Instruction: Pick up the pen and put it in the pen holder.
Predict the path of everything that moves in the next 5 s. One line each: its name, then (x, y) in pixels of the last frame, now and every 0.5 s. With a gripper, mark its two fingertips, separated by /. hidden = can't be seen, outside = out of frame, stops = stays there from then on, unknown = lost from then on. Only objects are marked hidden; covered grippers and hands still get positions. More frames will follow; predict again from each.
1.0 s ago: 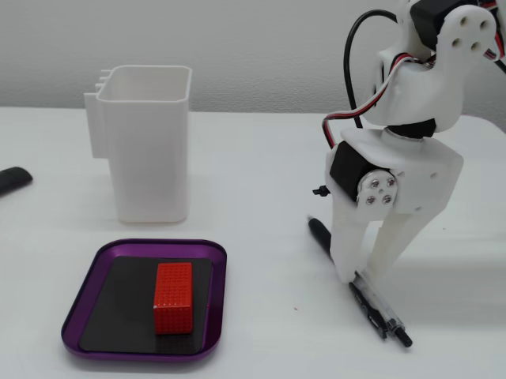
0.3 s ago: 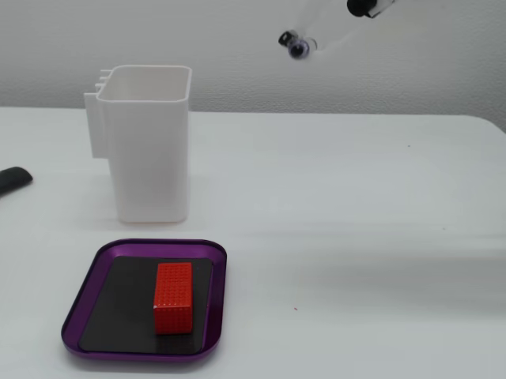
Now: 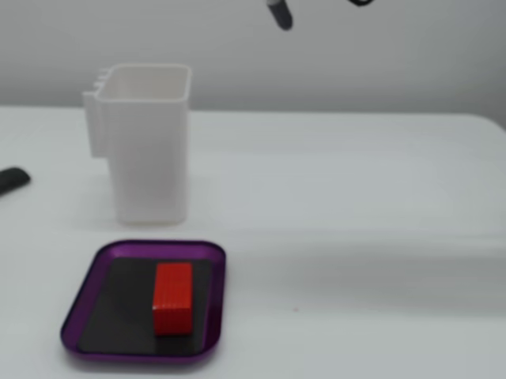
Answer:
black and clear pen: (273, 3) (170, 2) (117, 37) (119, 40) (121, 55) (132, 129) (134, 144) stops
white robot gripper: outside outside (93, 16)/(96, 28) (95, 17)/(98, 31) (96, 17)/(98, 32) outside (383, 24)/(436, 49) (365, 141)/(403, 175) (367, 201)/(403, 231) (389, 228)/(407, 243) (398, 233)/(407, 243)

